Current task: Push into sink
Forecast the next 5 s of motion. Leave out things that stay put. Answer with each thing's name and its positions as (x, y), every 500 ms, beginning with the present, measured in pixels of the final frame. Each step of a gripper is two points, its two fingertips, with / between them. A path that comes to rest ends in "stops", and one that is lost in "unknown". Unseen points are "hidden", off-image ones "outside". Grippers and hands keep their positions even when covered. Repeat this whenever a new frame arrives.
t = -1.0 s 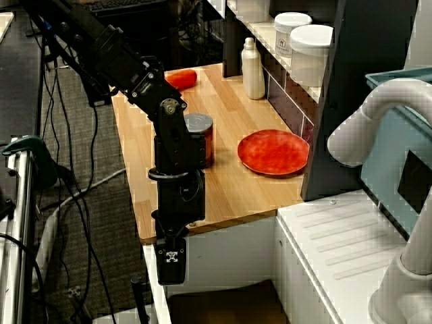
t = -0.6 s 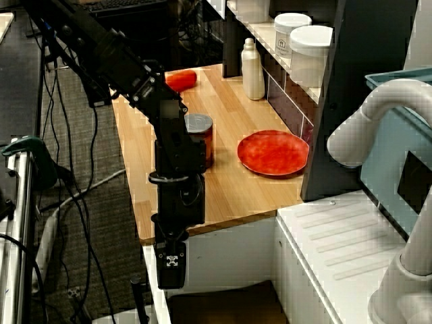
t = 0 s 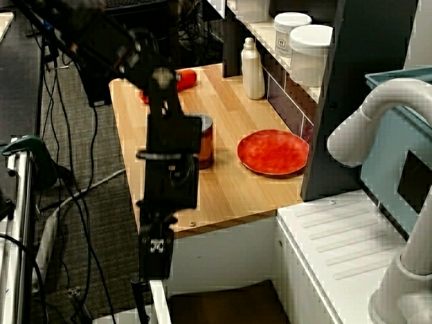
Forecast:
orange can with grey lid: (196, 141) (196, 141) (196, 141) (196, 141) (196, 141) (196, 141) (196, 141) (196, 141) (196, 141) (205, 151) (213, 161)
black robot gripper: (155, 277)/(161, 254) (160, 214)/(169, 193) (166, 151)/(177, 132) (145, 104)/(161, 92) (140, 89)/(151, 78) (152, 115)/(161, 101) (163, 124)/(186, 113) (167, 125)/(194, 116) (176, 128)/(189, 125) (177, 153)/(187, 152) (177, 178)/(185, 178)

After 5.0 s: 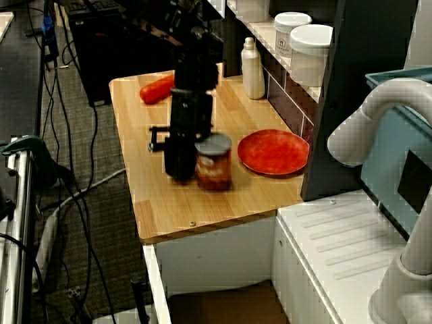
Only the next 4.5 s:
orange can with grey lid: (213, 161) (241, 197) (251, 225) (277, 314) (280, 317) stops
black robot gripper: (177, 178)/(185, 178) (190, 204)/(199, 206) (182, 200)/(191, 202) (161, 216)/(170, 219) (154, 210)/(164, 213) (151, 212)/(160, 215) (148, 220)/(158, 221) (146, 230)/(155, 229) (141, 247)/(151, 242) (153, 246)/(162, 217)

